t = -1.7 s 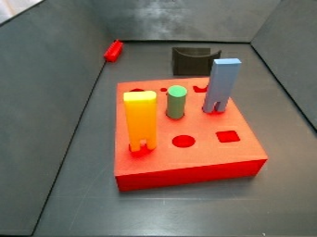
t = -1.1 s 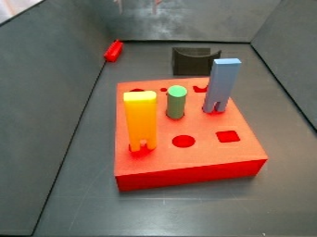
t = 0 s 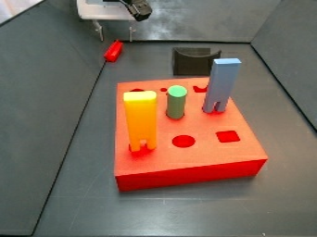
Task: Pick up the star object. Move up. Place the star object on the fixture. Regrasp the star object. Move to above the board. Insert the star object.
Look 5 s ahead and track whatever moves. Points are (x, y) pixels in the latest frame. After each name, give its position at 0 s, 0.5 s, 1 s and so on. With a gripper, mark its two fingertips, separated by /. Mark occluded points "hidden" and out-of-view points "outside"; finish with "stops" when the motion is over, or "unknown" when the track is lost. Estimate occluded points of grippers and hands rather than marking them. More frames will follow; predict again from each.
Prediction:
red star peg: (113, 51) (114, 51) (115, 51) (116, 52) (120, 52) (124, 52) (127, 49) (126, 37) (125, 23) (125, 14) (126, 6)
gripper: (130, 41)/(105, 41) (135, 42)/(111, 42) (138, 47)/(115, 47) (138, 51)/(114, 52) (132, 52)/(121, 52) (132, 51)/(122, 52) (135, 48)/(124, 48) (134, 36)/(122, 36) (134, 24)/(122, 24) (132, 5)/(120, 6) outside

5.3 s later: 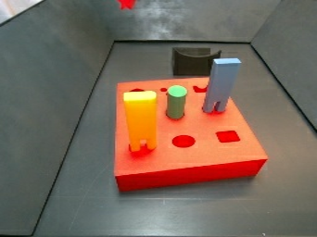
red star peg: (127, 1) (140, 6) (158, 7) (175, 0) (186, 0) (195, 1) (198, 12) (197, 35) (195, 49) (194, 51) (194, 51)
gripper: (140, 0)/(125, 0) (153, 6)/(137, 6) (168, 8)/(152, 8) (181, 5)/(166, 5) (192, 3)/(177, 3) (204, 3)/(189, 3) (202, 27)/(189, 26) (201, 50)/(188, 50) (200, 63)/(188, 63) (210, 54)/(183, 53) (215, 32)/(185, 31)

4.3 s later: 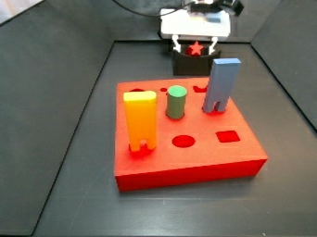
gripper: (209, 61)/(182, 60) (213, 41)/(184, 41) (219, 24)/(187, 22) (227, 2)/outside (226, 3)/outside (225, 1)/outside outside outside outside (216, 6)/(183, 4) (211, 30)/(180, 29)

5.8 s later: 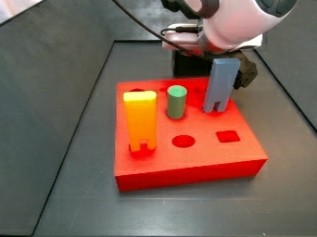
red star peg: (194, 51) (194, 51) (195, 32) (197, 10) hidden hidden hidden hidden (157, 0) (145, 18) (140, 42)
gripper: (209, 53)/(180, 53) (201, 53)/(188, 53) (203, 33)/(189, 33) (208, 7)/(193, 6) outside outside outside outside outside outside (151, 44)/(127, 39)

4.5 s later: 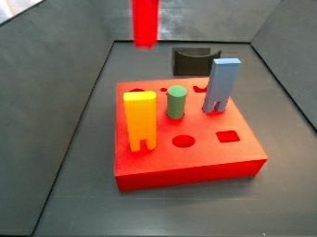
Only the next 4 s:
red star peg: (145, 18) (140, 42) (136, 66) (136, 87) (137, 91) (141, 91) (132, 95) (133, 94) (138, 98)
gripper: outside (151, 44)/(127, 39) (148, 62)/(126, 56) (148, 88)/(129, 80) (149, 91)/(131, 84) (158, 89)/(140, 82) (141, 91)/(123, 83) (151, 93)/(132, 87) (151, 100)/(133, 93)

